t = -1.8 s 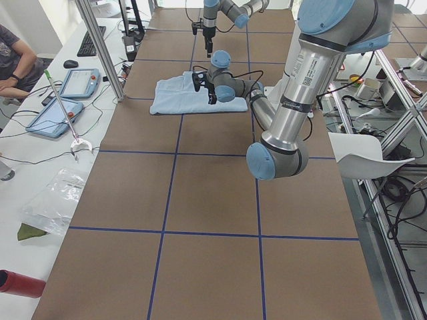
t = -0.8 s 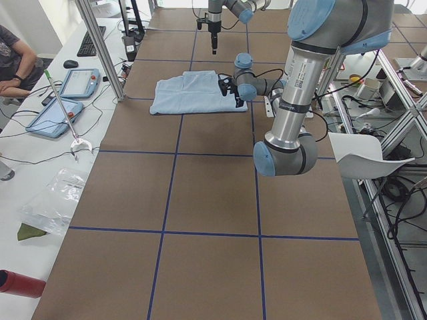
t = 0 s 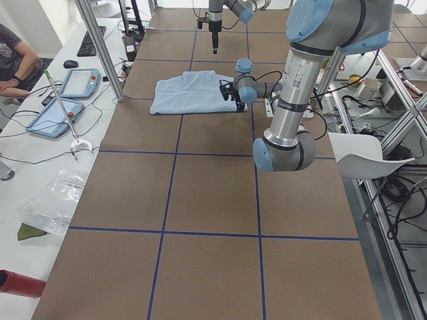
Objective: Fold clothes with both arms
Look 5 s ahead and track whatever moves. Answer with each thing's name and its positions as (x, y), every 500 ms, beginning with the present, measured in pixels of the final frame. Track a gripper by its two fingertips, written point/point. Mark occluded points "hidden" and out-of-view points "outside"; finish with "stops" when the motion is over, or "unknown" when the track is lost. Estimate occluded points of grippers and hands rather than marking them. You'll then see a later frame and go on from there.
robot's left gripper: (237, 112)/(233, 101) (240, 112)/(236, 101) (244, 112)/(239, 101) (245, 112)/(241, 103) (244, 111)/(241, 104) (244, 110)/(242, 105) (243, 107)/(243, 107) stops
robot's right gripper: (215, 54)/(215, 48) (215, 54)/(215, 48) (215, 54)/(214, 48) (215, 54)/(214, 48) (215, 54)/(215, 48) (215, 54)/(215, 48) (215, 54)/(215, 48) (217, 56)/(218, 50) (227, 69)/(231, 62) (233, 78)/(240, 71) (234, 81)/(243, 75)

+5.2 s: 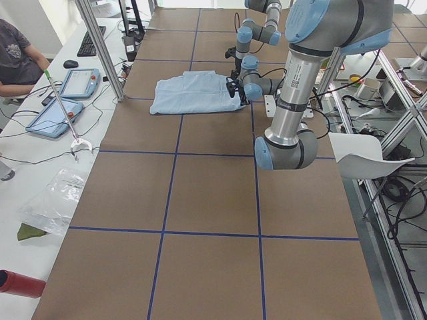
robot's left gripper: (242, 105)/(242, 105) (242, 105)/(242, 105) (242, 106)/(242, 106) (242, 106)/(242, 106) (242, 106)/(242, 106) (242, 106)/(242, 106) (242, 106)/(242, 106) (242, 106)/(242, 106) (242, 106)/(242, 106) (242, 104)/(242, 104) (245, 97)/(245, 97)
robot's right gripper: (235, 83)/(244, 76) (238, 86)/(246, 79) (239, 87)/(247, 80) (240, 87)/(248, 80) (241, 87)/(248, 80) (241, 88)/(249, 80) (242, 88)/(248, 81) (242, 87)/(246, 83) (242, 84)/(243, 84) (241, 82)/(241, 82) (243, 77)/(243, 77)

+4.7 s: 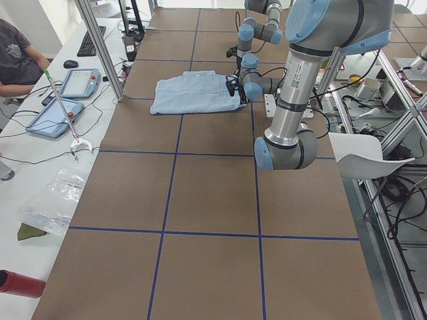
light blue shirt: (199, 93) (209, 93) (217, 93) (216, 94) (214, 94) (212, 94) (210, 94) stops
robot's left gripper: (242, 102)/(242, 102) (250, 91)/(250, 91) (259, 88)/(259, 88) (262, 86)/(262, 86) (238, 88)/(238, 88) (212, 94)/(212, 94) (201, 97)/(201, 97) (192, 98)/(192, 97) (187, 102)/(187, 102) (186, 102)/(185, 101) (180, 105)/(178, 94)
robot's right gripper: (241, 81)/(241, 81) (248, 74)/(248, 74) (261, 63)/(261, 63) (256, 59)/(256, 59) (234, 59)/(234, 59) (214, 61)/(214, 61) (201, 70)/(201, 70) (191, 75)/(191, 75) (187, 80)/(187, 80) (185, 82)/(188, 80) (179, 80)/(188, 75)

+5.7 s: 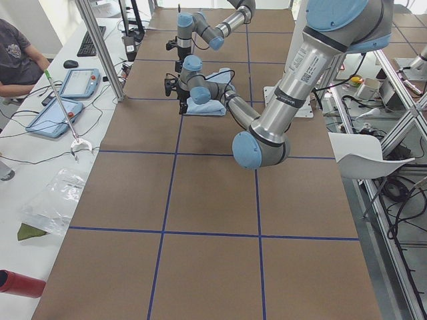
robot's left gripper: (182, 114)/(181, 100) (190, 110)/(189, 96) (192, 120)/(193, 105) (185, 143)/(190, 127) (178, 183)/(188, 165) (173, 205)/(181, 184) (170, 215)/(176, 193) (179, 226)/(183, 204) (182, 228)/(185, 205) (183, 226)/(186, 203) (188, 222)/(191, 199)
robot's right gripper: (181, 70)/(188, 64) (183, 52)/(187, 45) (183, 33)/(186, 27) (191, 13)/(191, 7) (201, 5)/outside (206, 3)/outside (209, 4)/outside stops

